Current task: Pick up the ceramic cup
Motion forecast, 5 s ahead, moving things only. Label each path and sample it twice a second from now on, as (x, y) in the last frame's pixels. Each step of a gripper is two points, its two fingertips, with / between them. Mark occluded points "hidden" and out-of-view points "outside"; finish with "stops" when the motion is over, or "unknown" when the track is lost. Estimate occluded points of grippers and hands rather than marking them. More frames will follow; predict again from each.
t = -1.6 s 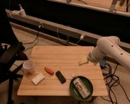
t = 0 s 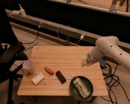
robot's right gripper: (84, 65)/(92, 64) (81, 65)/(89, 63) (72, 64)/(80, 63) (70, 63)/(82, 62) (65, 59)/(76, 60) (58, 59)/(66, 59) (59, 58)/(66, 58) (57, 58)/(64, 59) (55, 58)/(62, 58) (53, 58)/(61, 57) (51, 56)/(62, 56)

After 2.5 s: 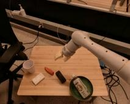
robot's right gripper: (58, 59)/(66, 59) (59, 58)/(66, 58) (57, 58)/(64, 59) (55, 58)/(62, 58) (53, 58)/(61, 57) (51, 56)/(62, 56) (44, 55)/(56, 54) (42, 55)/(51, 55) (40, 56)/(48, 55) (41, 57)/(48, 57) (35, 57)/(43, 57)

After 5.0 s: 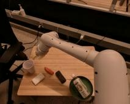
white cup: (29, 66) (29, 67) (29, 67) (28, 67) (28, 67) (28, 67) (27, 67) (27, 68) (27, 68) (27, 68) (28, 68)
robot's right gripper: (35, 57)/(43, 57) (35, 58)/(47, 57) (32, 58)/(45, 57) (31, 59)/(40, 59) (32, 61)/(39, 60) (31, 61)/(40, 60) (28, 61)/(40, 61) (30, 62)/(37, 62) (31, 63)/(38, 63) stops

